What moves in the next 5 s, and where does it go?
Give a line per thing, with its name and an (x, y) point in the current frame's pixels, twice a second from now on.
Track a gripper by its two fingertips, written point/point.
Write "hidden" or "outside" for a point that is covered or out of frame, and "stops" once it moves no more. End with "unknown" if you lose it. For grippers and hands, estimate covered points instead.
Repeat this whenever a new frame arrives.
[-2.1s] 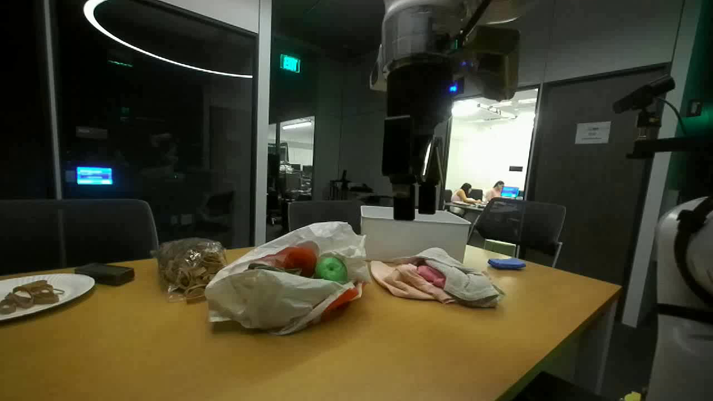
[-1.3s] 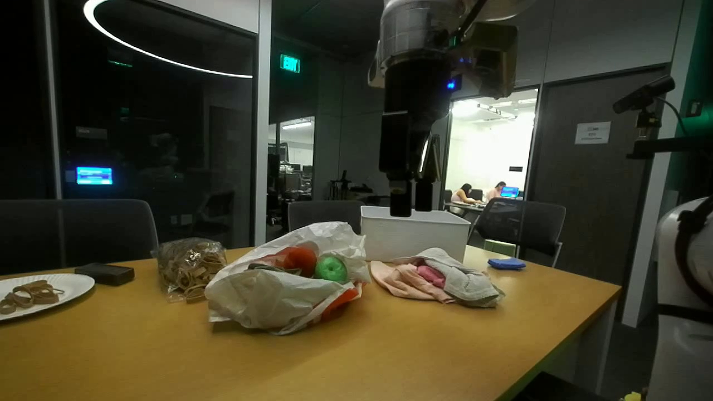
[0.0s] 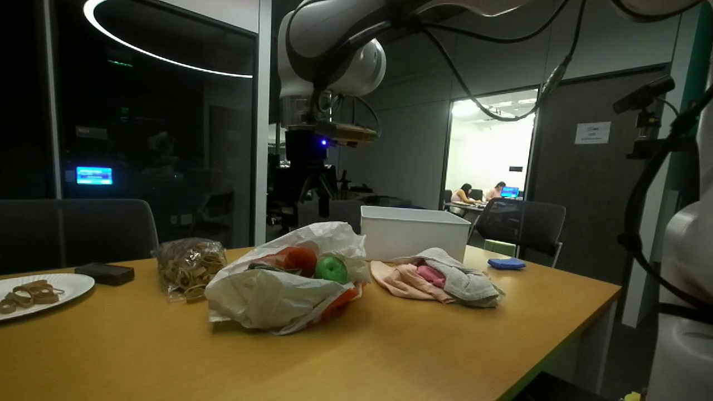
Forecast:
red plush radish with green leaves: (287, 262) (287, 262) (287, 262) (287, 262) (288, 262) (291, 259) (311, 244) (347, 222) (389, 235) (401, 258) (403, 286)
gripper: (323, 217)/(295, 226) (326, 232)/(298, 242) (319, 245)/(292, 253) (316, 250)/(289, 258) (314, 258)/(294, 263) (308, 260)/(303, 261) (310, 228)/(306, 228) (360, 202)/(356, 202) (406, 217)/(402, 217) (417, 232)/(406, 233) (392, 216)/(364, 220)

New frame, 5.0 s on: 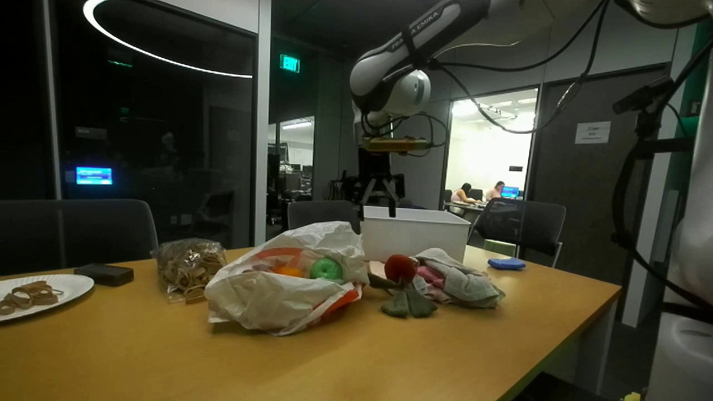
gripper: (392, 216)/(364, 220) (337, 224)/(298, 223) (348, 249)/(311, 250) (350, 260)/(314, 261) (351, 256)/(317, 262) (345, 257)/(309, 262) (343, 270)/(307, 275) (348, 268)/(315, 273) (350, 265)/(317, 270) (355, 245)/(324, 254) (344, 235)/(311, 245)

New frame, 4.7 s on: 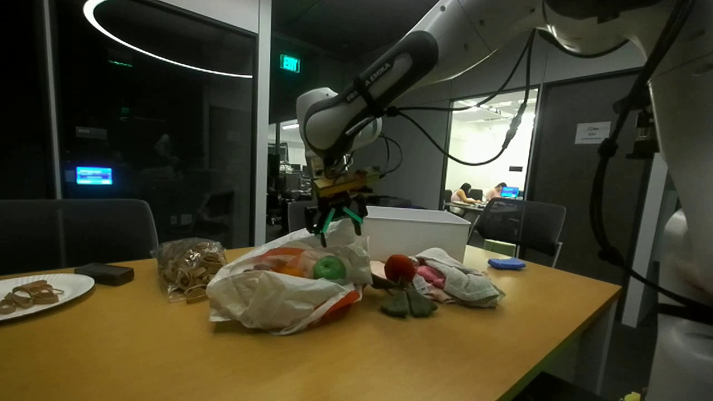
green apple: (329, 271) (329, 271) (330, 271) (331, 271) (330, 271) (331, 265) (344, 241) (377, 239) (392, 245) hidden hidden
gripper: (357, 234)/(326, 245) (333, 241)/(300, 248) (345, 262)/(314, 267) (351, 265)/(320, 269) (347, 271)/(319, 276) (343, 268)/(318, 271) (362, 237)/(335, 236) (394, 239)/(366, 238) (408, 241)/(377, 238) (380, 247)/(348, 249) (345, 236)/(313, 242)

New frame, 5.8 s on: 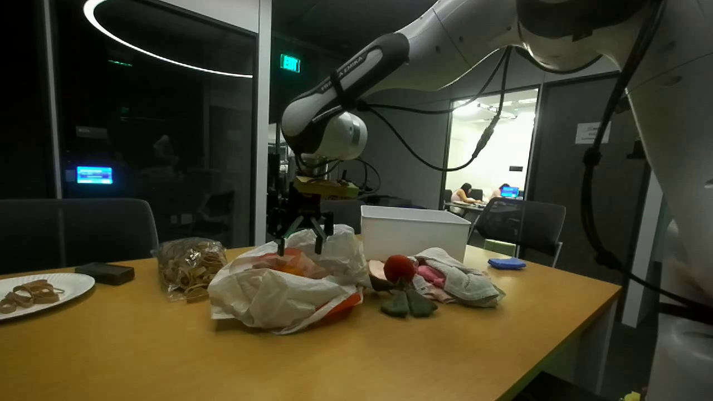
orange fruit: (289, 277) (289, 277) (289, 277) (290, 278) (292, 278) (295, 276) (300, 265) (326, 242) (368, 235) (394, 240) (396, 246)
gripper: (317, 253)/(283, 256) (322, 264)/(290, 267) (313, 274)/(280, 277) (315, 269)/(284, 272) (312, 270)/(283, 275) (309, 272)/(287, 276) (316, 262)/(292, 262) (339, 236)/(315, 233) (387, 229)/(363, 230) (410, 235)/(388, 241) (410, 232)/(385, 243)

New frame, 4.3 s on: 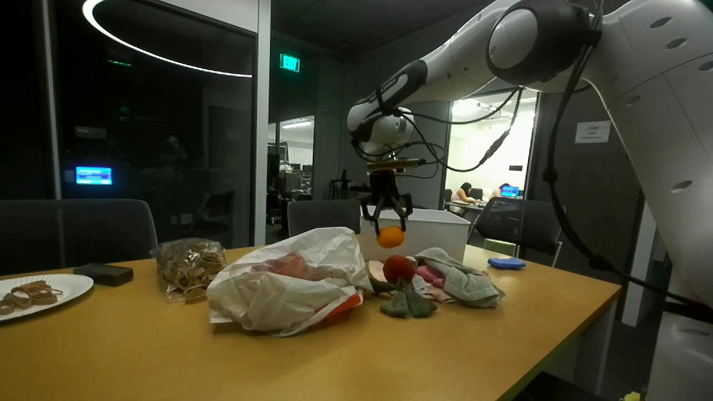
orange fruit: (390, 237) (398, 243) (391, 251) (383, 260) (372, 263) (358, 264) stops
gripper: (404, 231)/(380, 234) (411, 236)/(389, 244) (405, 229)/(379, 241) (371, 228)/(341, 238) (329, 235)/(297, 244) (307, 240)/(275, 246) (299, 246)/(267, 253) (301, 257)/(273, 266) (308, 278)/(280, 285) (312, 285)/(283, 292) (312, 296)/(294, 301)

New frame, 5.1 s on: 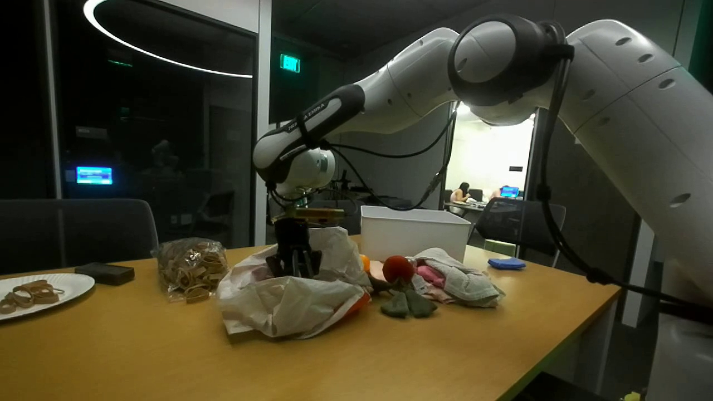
brown plush animal: hidden (287, 279) (291, 249) (305, 233) (330, 236) (369, 241) (399, 249) (397, 273) stops
gripper: (310, 296)/(296, 300) (297, 280)/(294, 281) (296, 244)/(293, 245) (310, 228)/(307, 228) (336, 233)/(332, 233) (381, 243)/(377, 244) (401, 239)/(396, 240) (389, 233)/(368, 241) (350, 220)/(320, 232) (335, 222)/(304, 235) (336, 230)/(307, 245)

